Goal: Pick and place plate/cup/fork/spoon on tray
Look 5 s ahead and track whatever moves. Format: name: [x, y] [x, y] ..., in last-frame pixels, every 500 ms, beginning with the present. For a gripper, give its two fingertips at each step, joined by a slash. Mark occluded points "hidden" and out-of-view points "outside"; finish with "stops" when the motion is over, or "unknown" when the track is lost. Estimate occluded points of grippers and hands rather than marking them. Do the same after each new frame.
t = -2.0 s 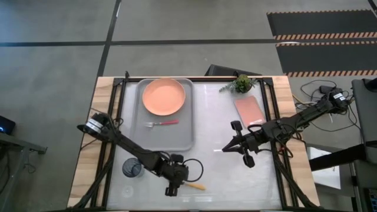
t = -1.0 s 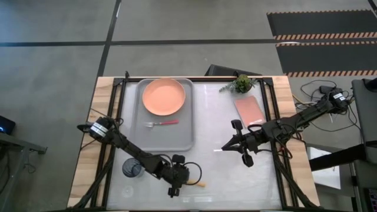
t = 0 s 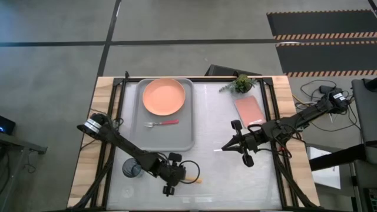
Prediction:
spoon with orange handle: [182, 177] [178, 153] [168, 141] [163, 136] stops
robot's left gripper: [182, 177]/[182, 178] [177, 153]/[177, 154] [169, 137]/[169, 138] [162, 135]/[162, 136] [160, 134]/[160, 137] [165, 130]/[165, 133] [164, 124]/[164, 127] [164, 124]/[164, 126] [163, 125]/[163, 128] [163, 123]/[164, 128] [163, 121]/[163, 126]

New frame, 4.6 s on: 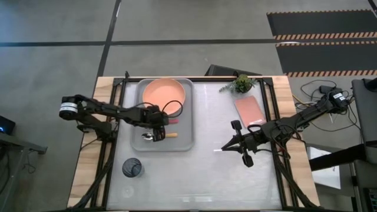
robot's left gripper: [163, 123]/[164, 128] [162, 121]/[163, 126] [163, 122]/[164, 127] [163, 126]/[163, 127] [163, 126]/[163, 127] [163, 125]/[163, 128] [166, 125]/[167, 128] [169, 155]/[171, 157] [138, 168]/[139, 169] [137, 168]/[140, 170] [138, 169]/[141, 172]

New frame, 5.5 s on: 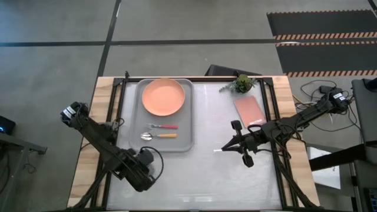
dark blue translucent cup: [133, 159] [142, 122] [137, 110] [138, 112] stops
robot's left gripper: [146, 172]/[146, 172] [159, 133]/[159, 133] [144, 119]/[144, 119] [143, 119]/[143, 119] [141, 122]/[141, 122] [141, 121]/[142, 123] [139, 120]/[141, 123] [140, 118]/[142, 121] [138, 123]/[139, 126] [135, 124]/[135, 125] [136, 126]/[137, 127]

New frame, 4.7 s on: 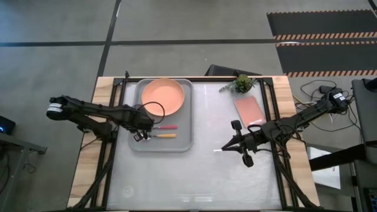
robot's left gripper: [134, 123]/[135, 125] [149, 130]/[150, 131] [159, 137]/[158, 139] [153, 130]/[152, 132] [148, 129]/[148, 130] [148, 128]/[148, 130] [151, 130]/[151, 132] [153, 132]/[152, 133] [154, 133]/[154, 135] stops
robot's right gripper: [222, 149]/[222, 149] [222, 149]/[222, 149] [229, 136]/[229, 136] [235, 131]/[235, 131] [240, 127]/[240, 127] [245, 126]/[245, 126] [243, 127]/[243, 127] stops

